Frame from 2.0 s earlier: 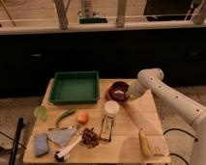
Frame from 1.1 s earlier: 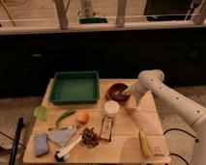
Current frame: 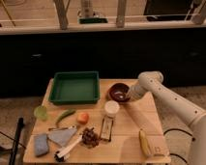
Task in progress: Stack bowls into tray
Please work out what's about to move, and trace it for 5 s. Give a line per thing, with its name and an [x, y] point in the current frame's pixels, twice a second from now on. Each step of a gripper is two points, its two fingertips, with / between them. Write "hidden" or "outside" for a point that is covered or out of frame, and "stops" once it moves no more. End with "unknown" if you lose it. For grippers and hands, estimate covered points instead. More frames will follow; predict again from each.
dark red glossy bowl: [120, 93] [115, 91] [111, 88] [106, 86] [101, 84] [97, 82] [92, 80] [91, 80] [89, 81] [87, 81] [86, 82]
terracotta pink bowl: [119, 94] [114, 92] [110, 90] [105, 88] [101, 86] [96, 84] [91, 82] [90, 82] [88, 83] [86, 83] [85, 84]
robot's right gripper: [130, 103]/[126, 99] [128, 101]/[128, 100] [127, 96]/[126, 95] [125, 91]/[124, 90] [118, 89]/[117, 89] [109, 87]/[108, 87] [102, 86]/[101, 85] [99, 85]/[98, 85] [97, 86]/[96, 86] [96, 87]/[95, 86] [95, 88]/[94, 87]

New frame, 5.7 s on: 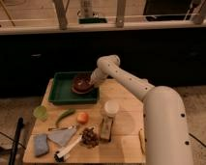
dark red glossy bowl: [83, 82] [79, 83] [76, 83] [75, 85] [75, 88] [77, 88] stops
terracotta pink bowl: [82, 84] [78, 85] [76, 85] [74, 87] [75, 89] stops
robot's right gripper: [93, 87]/[92, 87] [88, 87]/[87, 87] [87, 88]/[85, 87] [89, 90]/[78, 86] [91, 91]/[74, 86] [91, 91]/[75, 86] [91, 89]/[75, 82] [92, 86]/[75, 79] [91, 84]/[74, 77] stops

